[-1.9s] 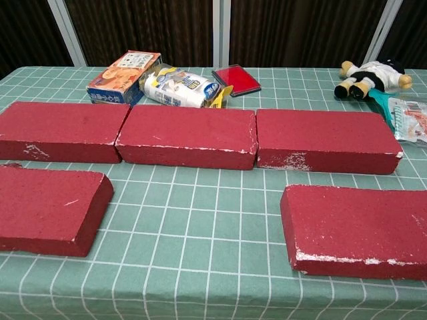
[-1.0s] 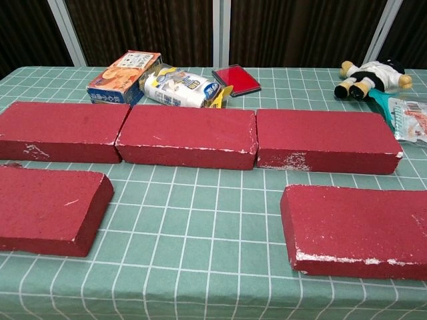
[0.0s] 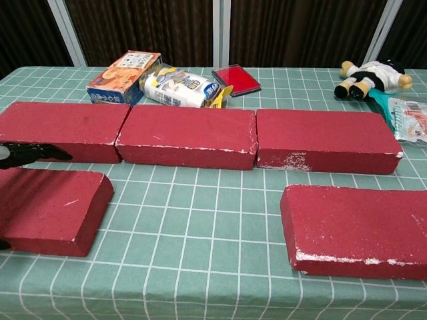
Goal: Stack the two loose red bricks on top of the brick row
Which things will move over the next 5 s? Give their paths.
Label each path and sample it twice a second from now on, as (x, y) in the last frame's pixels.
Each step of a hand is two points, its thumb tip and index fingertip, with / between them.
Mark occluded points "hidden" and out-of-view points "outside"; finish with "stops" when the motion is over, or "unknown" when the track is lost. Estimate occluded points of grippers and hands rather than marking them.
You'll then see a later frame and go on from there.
red brick: (20, 209) (22, 206) (23, 204) (27, 187) (54, 129) (79, 107) (88, 107) (91, 109) (93, 112) stops
left robot hand: (10, 246)/(73, 158) (19, 243)/(77, 161) (25, 241)/(79, 163) (29, 223)/(82, 147) (62, 160)/(110, 96) (92, 133)/(132, 78) (104, 130)/(139, 78) (110, 132)/(143, 80) (112, 135)/(145, 83) stops

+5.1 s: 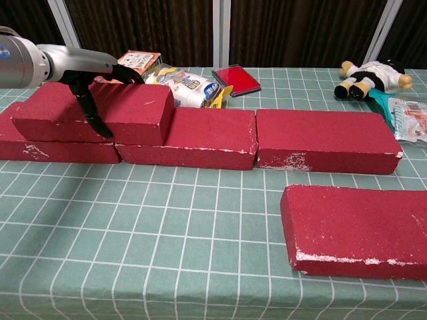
red brick with chipped white edge: (372, 231) (372, 231) (372, 231) (372, 231) (372, 231) (372, 231) (372, 231) (372, 231) (372, 231) (372, 231) (369, 204)
right robot hand: outside outside outside outside outside outside outside (426, 223)/(380, 130) (424, 265)/(360, 167) (411, 278)/(348, 183) (400, 249)/(346, 158)

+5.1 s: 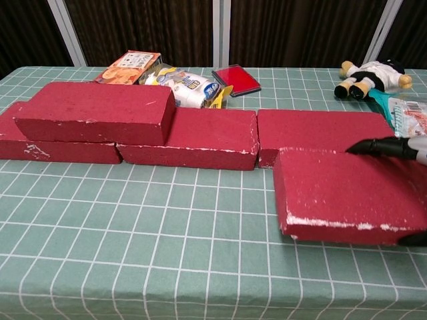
red brick with chipped white edge: (368, 197) (319, 108) (267, 101) (250, 113) (241, 116) (238, 116) (235, 118) stops
right robot hand: (398, 241)/(346, 151) (338, 144)/(300, 64) (279, 126)/(253, 66) (262, 137)/(235, 82) (254, 138)/(228, 84) (250, 139)/(226, 84) (248, 141)/(224, 87) (245, 142)/(222, 87) (245, 143)/(222, 87) (258, 135)/(235, 71) (276, 120)/(254, 49)

